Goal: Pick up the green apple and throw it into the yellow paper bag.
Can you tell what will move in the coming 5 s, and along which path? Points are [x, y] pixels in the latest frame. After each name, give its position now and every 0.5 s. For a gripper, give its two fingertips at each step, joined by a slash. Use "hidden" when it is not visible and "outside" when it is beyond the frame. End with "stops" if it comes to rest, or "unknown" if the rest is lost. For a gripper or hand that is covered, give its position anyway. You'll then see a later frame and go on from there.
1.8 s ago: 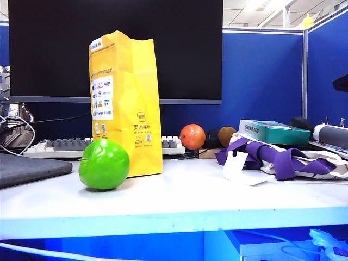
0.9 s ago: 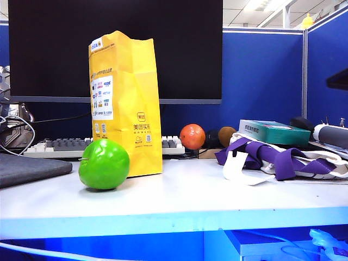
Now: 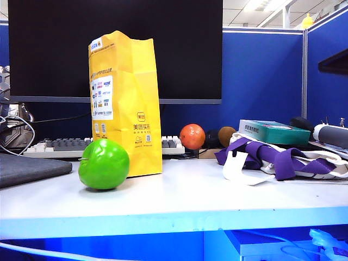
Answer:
green apple: [104, 164] [104, 164] [104, 164] [104, 164] [104, 164] [104, 164] [109, 165] [124, 166] [139, 142] [133, 56] [117, 13]
robot's left gripper: outside outside outside [42, 55]/[70, 41] [72, 107]/[100, 108] [84, 138]/[111, 143] [99, 145]/[126, 151] [111, 160]/[137, 163] [130, 153]/[148, 150] outside [106, 4]/[127, 7]
robot's right gripper: [328, 63]/[328, 63] [329, 56]/[329, 56] outside outside/[319, 9] [216, 18]/[242, 51] [211, 24]/[236, 58] [211, 28]/[236, 61] [211, 28]/[236, 61] [209, 38]/[235, 70] [209, 43]/[235, 74] outside/[221, 23]

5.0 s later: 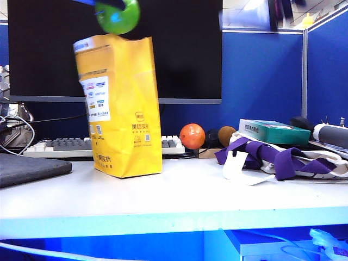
green apple: [117, 13] [122, 17] [122, 24] [118, 32] hidden hidden hidden hidden hidden hidden hidden
robot's left gripper: [105, 4]/[127, 7] outside [114, 17]/[132, 23] [110, 23]/[127, 29] [101, 10]/[124, 19] outside outside outside outside outside outside
robot's right gripper: outside/[221, 22] outside outside outside outside outside outside outside outside outside outside

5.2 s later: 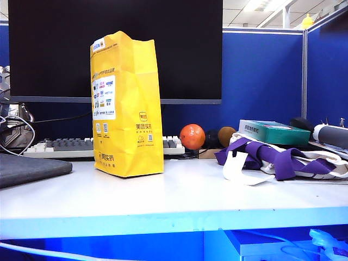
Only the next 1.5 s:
robot's right gripper: [329, 19]/outside [331, 26]/outside [331, 36]/outside [331, 37]/outside

